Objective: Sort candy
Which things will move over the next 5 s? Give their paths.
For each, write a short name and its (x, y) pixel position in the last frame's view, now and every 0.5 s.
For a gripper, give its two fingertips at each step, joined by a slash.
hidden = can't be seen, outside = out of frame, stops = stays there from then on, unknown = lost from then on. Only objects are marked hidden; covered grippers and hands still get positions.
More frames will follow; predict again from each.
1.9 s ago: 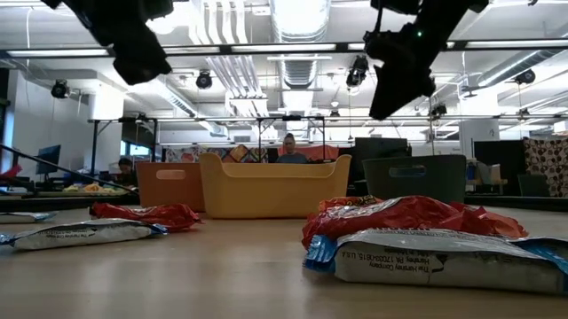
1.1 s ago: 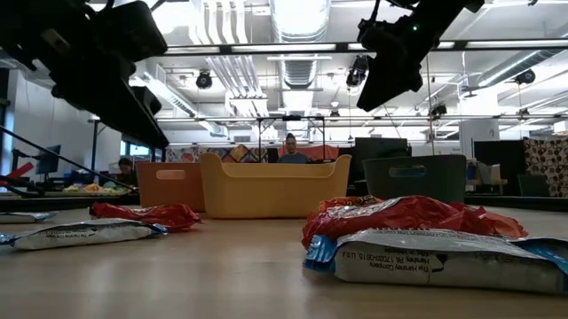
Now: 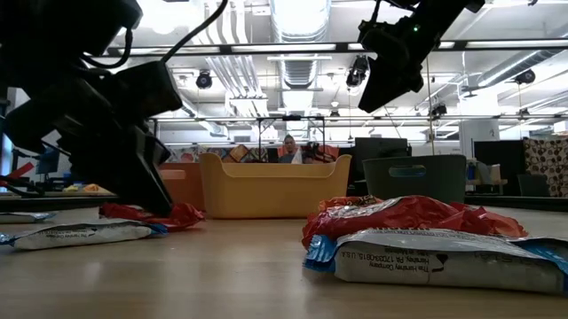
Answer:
red candy packet: (152, 217) (154, 174) (174, 87) (185, 123) (192, 154) hidden hidden hidden hidden hidden hidden
robot's left gripper: (172, 214)/(168, 214) (168, 167)/(168, 167) (180, 76)/(180, 76) (185, 124)/(185, 124) (193, 153)/(194, 152) (195, 155)/(199, 154) (210, 117)/(213, 115) (219, 72)/(219, 67) (218, 62)/(217, 56) stops
robot's right gripper: (362, 108)/(367, 111) (362, 108)/(367, 110) (361, 107)/(366, 110) (361, 107)/(366, 110) (362, 110)/(368, 112) (363, 112)/(369, 114) (371, 97)/(375, 107) (430, 123)/(436, 133) (432, 163)/(440, 170) (436, 207)/(444, 206) (438, 220)/(438, 220)

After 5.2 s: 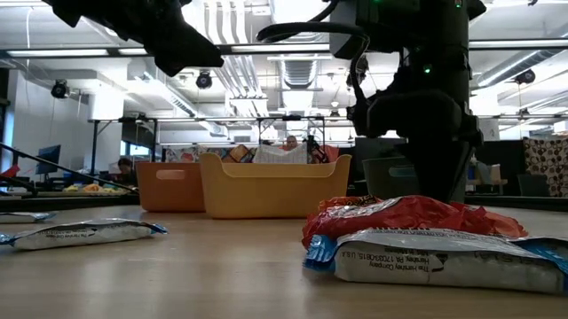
orange candy packet: hidden (386, 146) (324, 111) (292, 119) hidden hidden hidden hidden hidden hidden hidden
white and blue candy bar: (18, 217) (18, 217) (18, 217) (18, 217) (18, 217) (18, 217) (17, 217) (16, 217) (19, 214) (95, 135) (181, 30)
robot's left gripper: (220, 61)/(218, 56) (219, 66)/(218, 60) (217, 75)/(216, 67) (144, 110)/(141, 103) (98, 128)/(94, 121) (59, 168)/(52, 163) (28, 209)/(17, 218) (24, 214)/(17, 220) (28, 213)/(28, 213) (97, 144)/(97, 144) (185, 1)/(185, 0)
robot's right gripper: (435, 214)/(435, 214) (404, 138)/(404, 138) (319, 109)/(319, 109) (298, 127)/(298, 127) (295, 130)/(298, 130) (295, 130)/(298, 130) (295, 131)/(299, 130) (296, 131)/(299, 130) (296, 131)/(299, 130) (293, 125)/(295, 125) (247, 67)/(247, 75)

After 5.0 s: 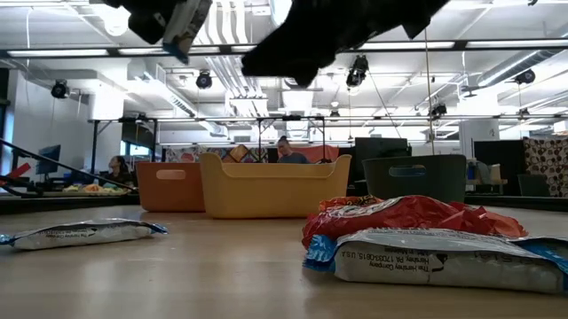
white and blue candy bar: (186, 22) (214, 27) (224, 30) (231, 33) (324, 105) hidden hidden hidden hidden hidden hidden
robot's left gripper: outside outside (232, 1)/(232, 1) (233, 8)/(233, 6) (210, 47)/(208, 41) (187, 93)/(185, 88) (183, 98)/(181, 93) (177, 101)/(175, 96) stops
robot's right gripper: (244, 62)/(245, 70) (232, 30)/(233, 40) (232, 27)/(232, 33) (236, 32)/(236, 34) (320, 115)/(320, 115) (392, 152)/(393, 152) (393, 155)/(396, 154) (388, 141)/(391, 140) (373, 88)/(373, 91) (374, 93)/(374, 98) (376, 133)/(375, 137)

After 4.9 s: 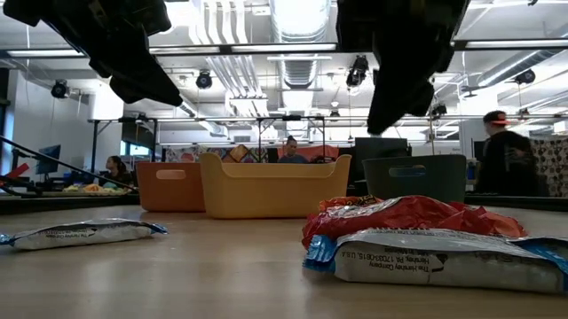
orange candy packet: (360, 209) (360, 209) (360, 209) (360, 209) (360, 209) (360, 209) (360, 209) (360, 209) (360, 209) (359, 205) (348, 178)
robot's right gripper: (373, 126)/(373, 130) (398, 146)/(392, 148) (374, 157)/(371, 158) (352, 152)/(351, 152) (345, 149)/(344, 149) (344, 148)/(344, 148) (343, 148)/(343, 148) (356, 151)/(353, 152) (362, 151)/(355, 157) (374, 218)/(370, 215) (365, 182)/(365, 182)

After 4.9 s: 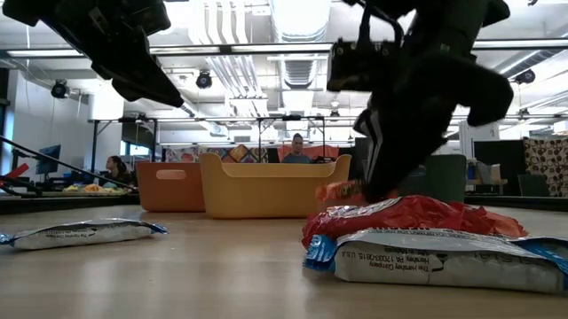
orange candy packet: (357, 196) (320, 124) (304, 126) hidden hidden hidden hidden hidden hidden hidden hidden
white and blue candy bar: (83, 234) (83, 234) (83, 234) (83, 234) (83, 234) (83, 234) (83, 234) (81, 234) (79, 235) (90, 236) (99, 214)
robot's left gripper: (179, 102)/(177, 98) (178, 103)/(176, 98) (159, 103)/(155, 95) (152, 119)/(151, 112) (153, 143)/(152, 136) (120, 150)/(114, 141) (108, 180)/(80, 161) (104, 215)/(77, 212) (76, 236)/(41, 237) (51, 268)/(48, 269) (75, 206)/(75, 206)
robot's right gripper: (369, 198)/(369, 198) (321, 120)/(321, 120) (304, 128)/(304, 128) (302, 128)/(302, 128) (299, 126)/(302, 125) (287, 112)/(296, 111) (305, 77)/(308, 81) (357, 75)/(349, 84) (367, 70)/(358, 81) (372, 67)/(362, 80) (347, 86)/(336, 96)

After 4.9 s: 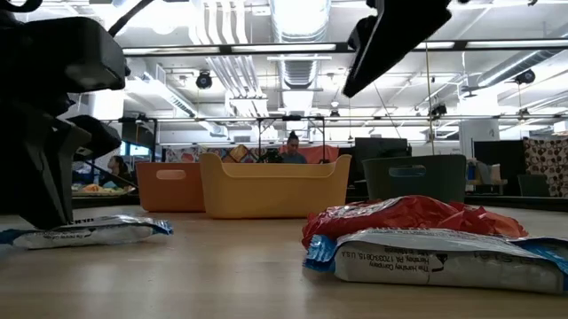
white and blue candy bar: (83, 231) (162, 143) (217, 82) (230, 59) (239, 50) (243, 45) (277, 66) (349, 108) (397, 133) hidden hidden
robot's left gripper: (61, 231)/(61, 231) (138, 143)/(138, 143) (196, 87)/(196, 87) (211, 63)/(211, 63) (222, 56)/(222, 56) (229, 47)/(229, 47) (229, 46)/(229, 45) (205, 30)/(204, 25) (16, 85)/(8, 76) outside outside
robot's right gripper: (359, 84)/(348, 94) (279, 41)/(274, 54) (266, 55)/(273, 71) (255, 28)/(264, 50) (250, 21)/(260, 44) (251, 25)/(255, 34) (260, 38)/(261, 40) (382, 106)/(384, 106) (410, 129)/(411, 129) (407, 131)/(414, 129) (406, 132)/(416, 128)

